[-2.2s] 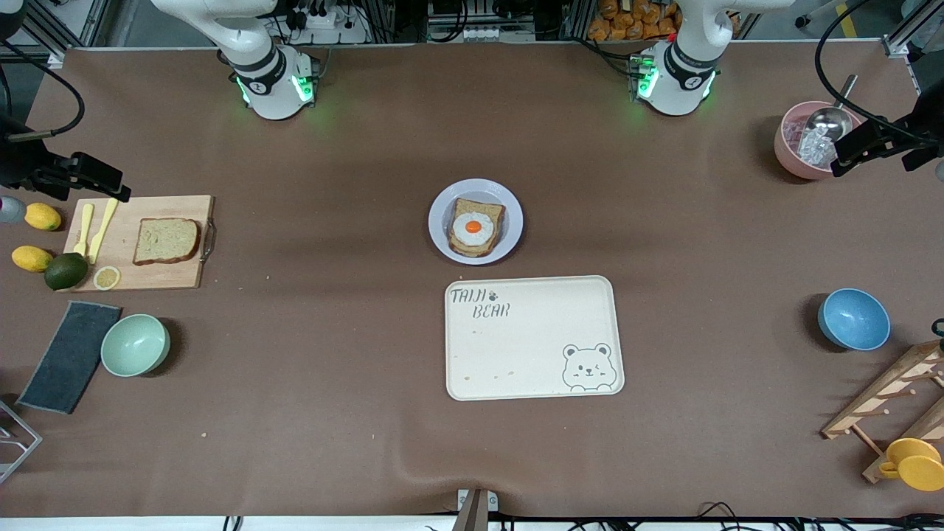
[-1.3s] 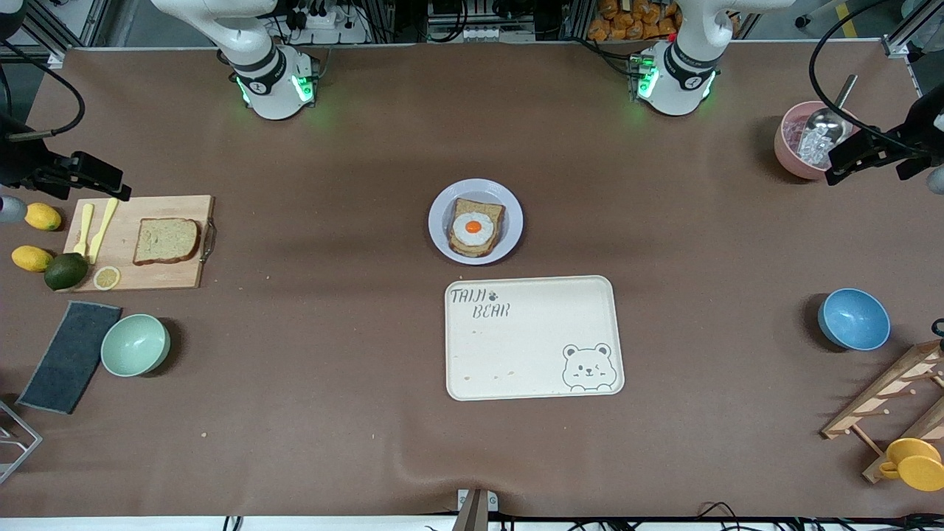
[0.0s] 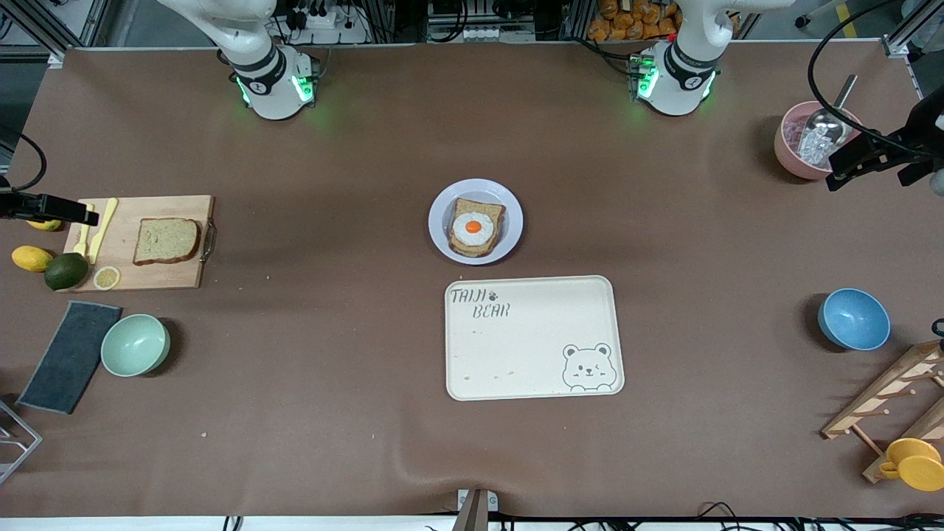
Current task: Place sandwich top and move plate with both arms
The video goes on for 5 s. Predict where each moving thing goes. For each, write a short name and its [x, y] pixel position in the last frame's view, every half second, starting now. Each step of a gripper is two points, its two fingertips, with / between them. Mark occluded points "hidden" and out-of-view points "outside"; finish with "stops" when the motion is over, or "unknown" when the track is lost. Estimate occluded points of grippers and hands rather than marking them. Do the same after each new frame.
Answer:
plain bread slice: [167, 240] [167, 240] [167, 240] [167, 240] [167, 240] [167, 240] [167, 240] [167, 240] [169, 244] [180, 247] [221, 247]
robot's left gripper: [829, 188]/[895, 183] [841, 191]/[906, 185] [842, 191]/[907, 185] [847, 192]/[912, 185] [847, 192]/[912, 185] [848, 193]/[913, 186] [852, 193]/[917, 186] [841, 195]/[904, 189] [765, 223]/[813, 222] [720, 241]/[765, 241] [694, 256]/[733, 254]
robot's right gripper: [47, 217]/[95, 220] [56, 222]/[100, 224] [76, 226]/[112, 223] [87, 233]/[120, 226] [103, 241]/[130, 234] [123, 248]/[144, 242] [133, 243]/[148, 239] [144, 242]/[147, 241] [145, 244]/[148, 243] [149, 249]/[150, 248] [192, 250]/[194, 250]

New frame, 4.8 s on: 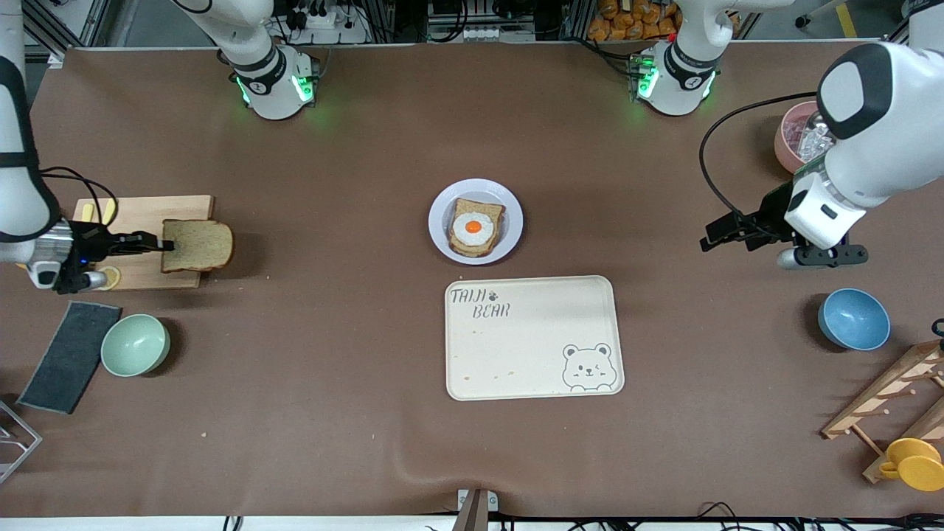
plain bread slice: [196, 245] [263, 249] [342, 237] [400, 230] [441, 223] [461, 217] [468, 217] stops
robot's left gripper: [703, 248]/[744, 248] [674, 264]/[708, 260] [661, 281]/[692, 273] [651, 287]/[676, 276] [657, 286]/[680, 275] [685, 271]/[708, 269] [665, 257]/[682, 262] [603, 253]/[616, 259] [573, 241]/[585, 248] [569, 240]/[580, 244] [557, 234]/[568, 239]
robot's right gripper: [171, 246]/[172, 246] [236, 251]/[238, 250] [316, 240]/[318, 239] [370, 232]/[372, 231] [420, 222]/[422, 221] [436, 215]/[439, 214] [446, 213]/[448, 213] [445, 215]/[451, 214] [433, 217]/[461, 216] [406, 224]/[440, 227] [317, 235]/[354, 241]

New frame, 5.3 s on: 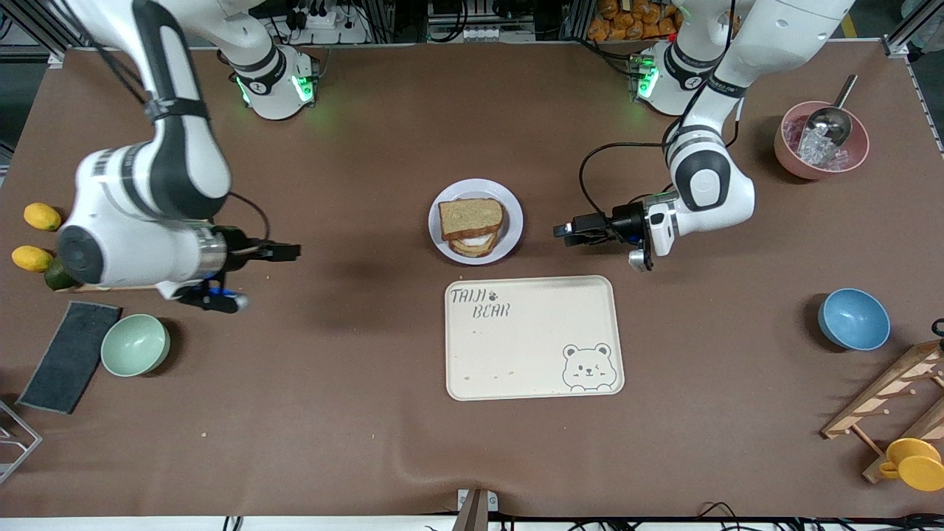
plain bread slice: [470, 218] [470, 218] [470, 218] [470, 218] [470, 218] [470, 218] [469, 220] [462, 227] [456, 233] [471, 259] [492, 289]
white round plate: [475, 221] [475, 221] [475, 221] [475, 221] [475, 221] [475, 221] [474, 223] [468, 230] [463, 236] [479, 261] [501, 289]
bread slice with fried egg: [475, 227] [475, 227] [475, 227] [475, 227] [475, 227] [475, 227] [474, 229] [467, 236] [461, 244] [479, 270] [501, 301]
robot's left gripper: [554, 234]/[564, 242] [544, 228]/[554, 237] [526, 222]/[535, 234] [518, 218]/[527, 230] [511, 221]/[518, 229] [509, 225]/[512, 230] [510, 228]/[511, 229] [508, 231]/[509, 232] [501, 239]/[502, 240] [496, 241]/[497, 241] [544, 281]/[544, 281]
robot's right gripper: [260, 243]/[299, 249] [168, 259]/[206, 258] [109, 268]/[150, 262] [85, 272]/[131, 265] [83, 246]/[132, 240] [24, 195]/[84, 193] [31, 195]/[92, 195] [35, 187]/[96, 188] [28, 190]/[90, 190] stops

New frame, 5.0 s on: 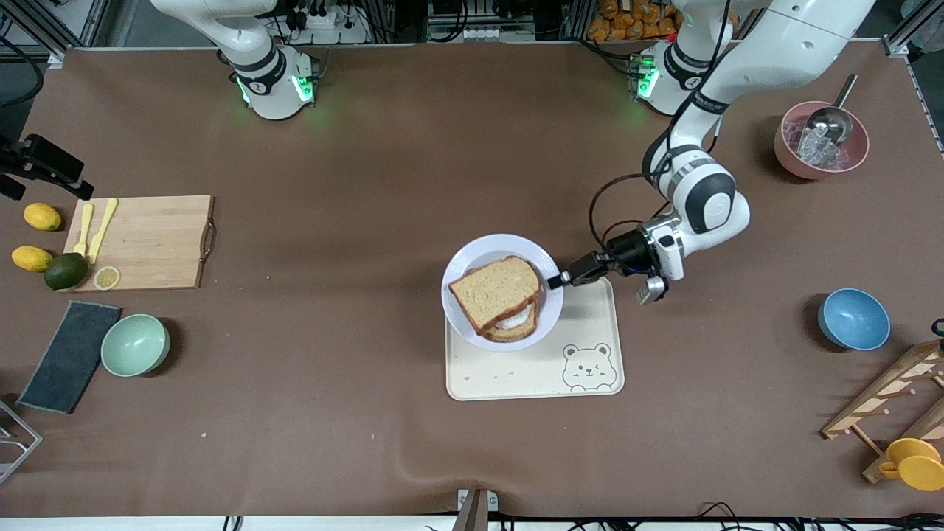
plain bread slice: [494, 292] [520, 335] [537, 357] [540, 346] [543, 342] stops
white round plate: [503, 292] [528, 332] [544, 352] [549, 343] stops
bread slice with fried egg: [503, 304] [529, 343] [546, 363] [550, 353] [553, 349] stops
robot's left gripper: [547, 285]/[547, 285] [566, 331]/[566, 331] [586, 342]/[586, 342] [587, 332]/[587, 332] [594, 329]/[594, 330] [617, 327]/[617, 328] [661, 342]/[663, 336] [688, 344]/[704, 334] [725, 294]/[773, 290] [811, 244]/[875, 237] [825, 222]/[894, 214]

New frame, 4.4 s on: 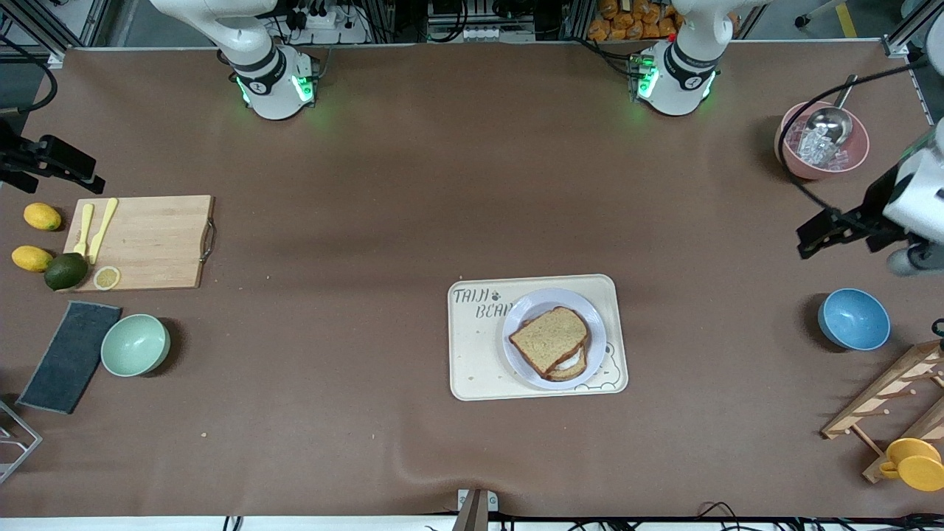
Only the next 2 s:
robot's left gripper: [802, 255]/[864, 248] [824, 224]/[892, 216] [821, 210]/[887, 203] [814, 204]/[878, 198] [812, 197]/[876, 192]

